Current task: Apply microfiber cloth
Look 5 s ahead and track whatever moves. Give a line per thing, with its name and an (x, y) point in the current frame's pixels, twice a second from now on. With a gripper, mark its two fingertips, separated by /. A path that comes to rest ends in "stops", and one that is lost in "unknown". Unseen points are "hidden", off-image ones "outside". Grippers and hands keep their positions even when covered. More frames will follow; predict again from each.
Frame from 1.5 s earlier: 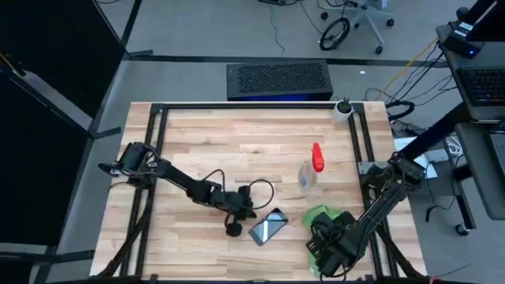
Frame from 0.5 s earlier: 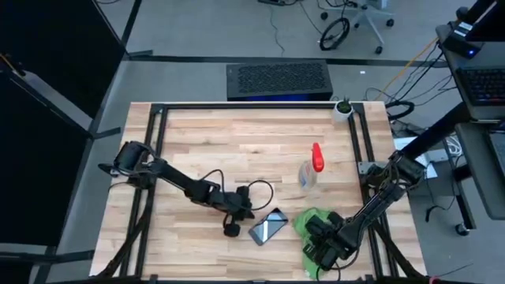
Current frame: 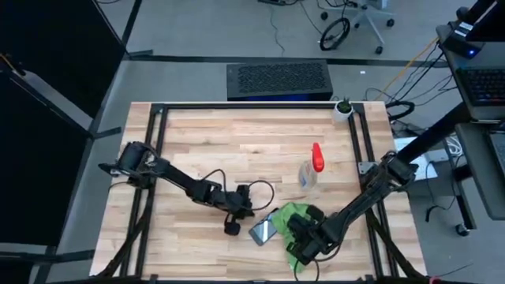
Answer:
green microfiber cloth: (294, 233) (289, 234) (284, 236) (280, 247) (275, 246) (270, 241) (274, 239) (281, 247) (280, 242) (291, 244) (316, 236)
left gripper: (255, 214)/(254, 216) (260, 214)/(259, 217) (265, 215)/(263, 217) (269, 216)/(267, 218) stops
right gripper: (289, 221)/(287, 224) (283, 222)/(281, 225) (277, 223)/(275, 226) (283, 237)/(281, 240) (275, 234)/(274, 237) (264, 225)/(262, 228) (268, 225)/(267, 228) (275, 235)/(274, 238) (275, 232)/(273, 235) (285, 234)/(283, 237) (311, 226)/(309, 229)

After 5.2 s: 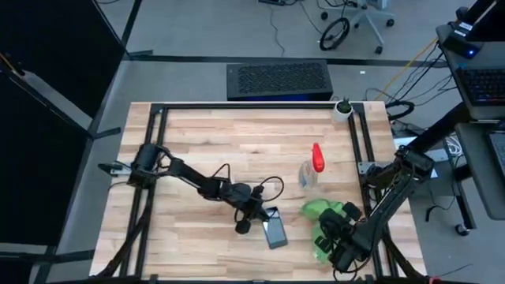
smartphone with pink case: (274, 228) (274, 228) (274, 228) (274, 228) (273, 229) (275, 228) (274, 227) (274, 223) (266, 215) (264, 211) (264, 206)
green microfiber cloth: (327, 226) (326, 233) stops
left gripper: (270, 218)/(268, 220) (259, 218)/(258, 220) (254, 219)/(253, 221) (262, 224)/(260, 226) (264, 224)/(263, 226) (266, 222)/(264, 224) (259, 218)/(258, 221) (245, 213)/(244, 216) stops
right gripper: (322, 217)/(320, 220) (324, 211)/(316, 228) (300, 211)/(293, 230) (278, 211)/(273, 228) (282, 219)/(276, 234) (279, 219)/(275, 230) (279, 222)/(276, 229) (269, 219)/(267, 224) (257, 213)/(256, 219) (257, 210)/(256, 216) (258, 206)/(257, 215)

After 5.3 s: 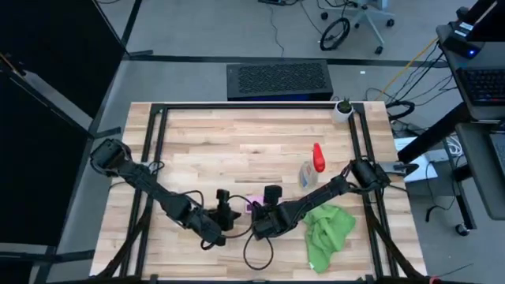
left gripper: (241, 214)/(241, 216) (248, 210)/(247, 213) (254, 207)/(253, 210) (258, 204)/(257, 207) (257, 200)/(256, 203) (255, 196)/(255, 199) (254, 196)/(253, 202) (252, 202)/(252, 215) (261, 210)/(256, 225) (253, 199)/(250, 211) (250, 206)/(248, 219)
right gripper: (259, 204)/(257, 215) (279, 206)/(275, 220) (299, 208)/(294, 226) (307, 208)/(301, 228) (296, 206)/(292, 224) (285, 204)/(283, 219) (279, 199)/(278, 214) (281, 189)/(280, 207) (280, 185)/(278, 204) (279, 199)/(277, 215) (275, 204)/(273, 222)

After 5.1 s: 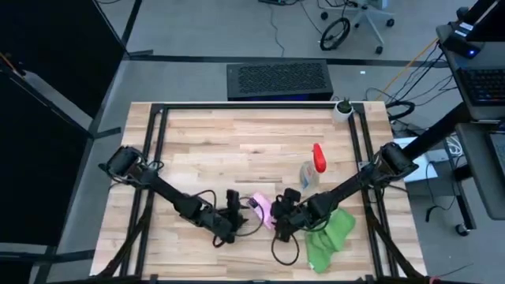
smartphone with pink case: (264, 211) (264, 210) (264, 210) (263, 209) (262, 209) (260, 209) (258, 208) (258, 206) (257, 206) stops
left gripper: (250, 207)/(249, 220) (249, 211)/(251, 223) (248, 211)/(253, 221) (247, 212)/(256, 219) (246, 213)/(258, 217) (246, 212)/(258, 216) (246, 207)/(256, 215) (247, 201)/(254, 212) stops
right gripper: (275, 205)/(272, 223) (279, 207)/(275, 226) (278, 206)/(276, 224) (277, 205)/(277, 222) (276, 204)/(278, 221) (271, 208)/(273, 223) (270, 207)/(271, 222) (269, 202)/(272, 217) (264, 200)/(268, 215) (259, 198)/(264, 213) (259, 196)/(263, 212)

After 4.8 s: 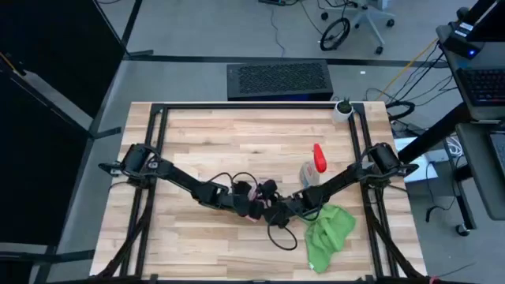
smartphone with pink case: (255, 204) (258, 200) (262, 199) (266, 197) (267, 198) (268, 197) (268, 194) (269, 195) (269, 196) (269, 195) (270, 187)
left gripper: (251, 198)/(256, 209) (251, 199)/(257, 208) (250, 200)/(260, 206) (253, 197)/(265, 205) (255, 198)/(267, 206) (256, 197)/(267, 204) (257, 194)/(268, 201) (258, 195)/(269, 202) (258, 195)/(269, 202) (258, 195)/(269, 202) (259, 187)/(270, 195)
right gripper: (256, 197)/(262, 212) (264, 194)/(267, 212) (284, 194)/(286, 213) (302, 199)/(305, 216) (284, 201)/(284, 209) (281, 200)/(281, 202) (281, 196)/(282, 200) (286, 193)/(287, 196) (291, 190)/(291, 193) (300, 180)/(301, 185) (324, 154)/(325, 172)

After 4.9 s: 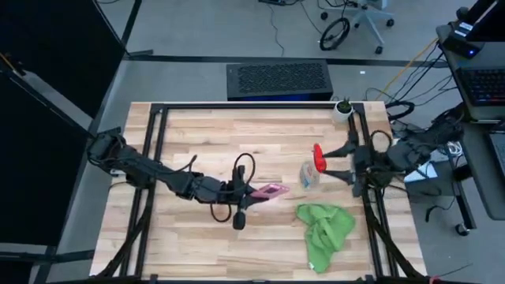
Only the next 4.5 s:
smartphone with pink case: (269, 192) (273, 170) (273, 153) (275, 144) (274, 139) stops
left gripper: (259, 192)/(270, 199) (262, 170)/(273, 177) (263, 154)/(274, 161) (264, 146)/(276, 152) (264, 141)/(277, 146) stops
right gripper: (322, 155)/(323, 172) (334, 151)/(334, 170) (332, 157)/(333, 175) (327, 156)/(326, 174) (324, 152)/(322, 169) (325, 144)/(324, 161) (328, 133)/(321, 148) (321, 148)/(323, 166) stops

